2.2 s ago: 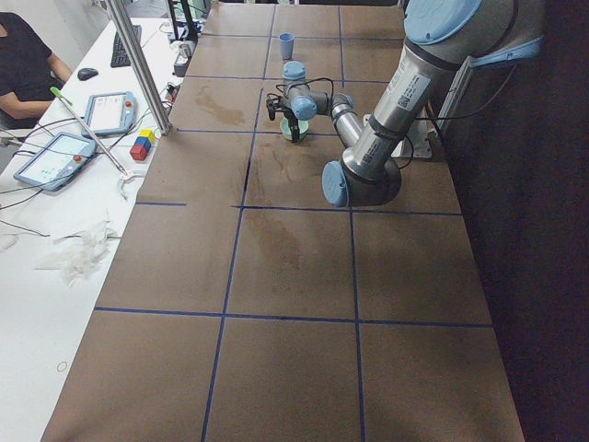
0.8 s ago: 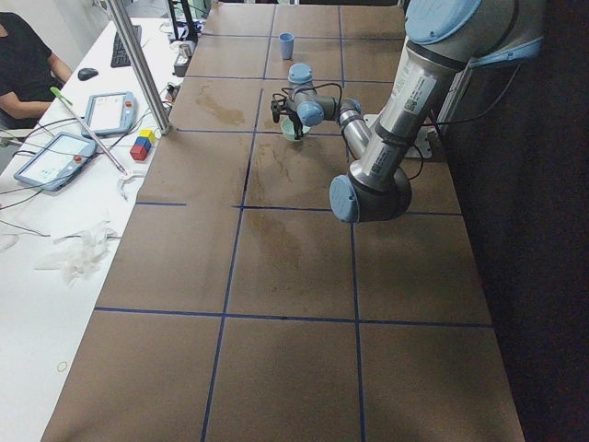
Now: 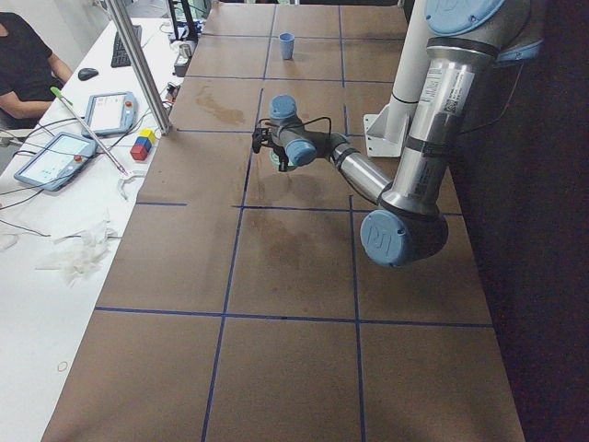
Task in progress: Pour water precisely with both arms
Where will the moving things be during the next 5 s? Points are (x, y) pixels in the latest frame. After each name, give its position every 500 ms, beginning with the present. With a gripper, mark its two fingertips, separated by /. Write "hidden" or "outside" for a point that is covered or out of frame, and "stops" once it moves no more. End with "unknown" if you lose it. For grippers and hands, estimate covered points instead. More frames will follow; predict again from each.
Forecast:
light green bowl: (283, 158) hidden hidden hidden hidden hidden hidden (287, 247) hidden hidden hidden
robot's left gripper: (286, 170)/(286, 170) (278, 201)/(278, 200) (275, 234)/(275, 234) (279, 253)/(279, 252) (282, 261)/(283, 260) (277, 272)/(281, 258) (253, 284)/(259, 256) (239, 300)/(248, 270) (244, 301)/(253, 268) (257, 312)/(266, 278) (272, 311)/(277, 277)
robot's right gripper: outside outside outside outside outside outside outside outside outside (307, 2)/outside (307, 3)/outside

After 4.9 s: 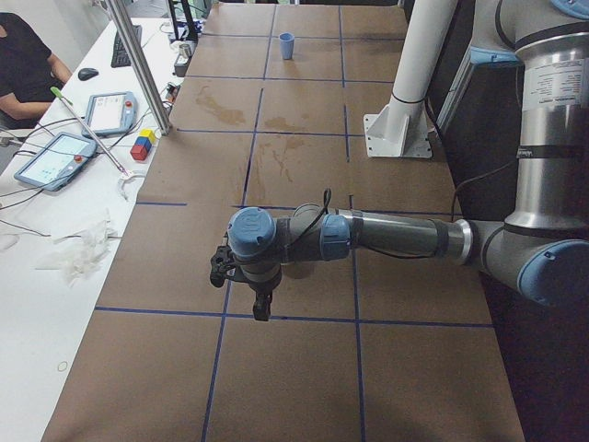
robot's left gripper: (268, 313)/(274, 278) (273, 310)/(279, 276) (270, 312)/(276, 278) (281, 318)/(286, 284) (291, 324)/(295, 290) (292, 327)/(295, 292) (289, 325)/(293, 290) (287, 324)/(292, 289) (284, 321)/(289, 286) (285, 323)/(290, 289) (289, 328)/(293, 294)

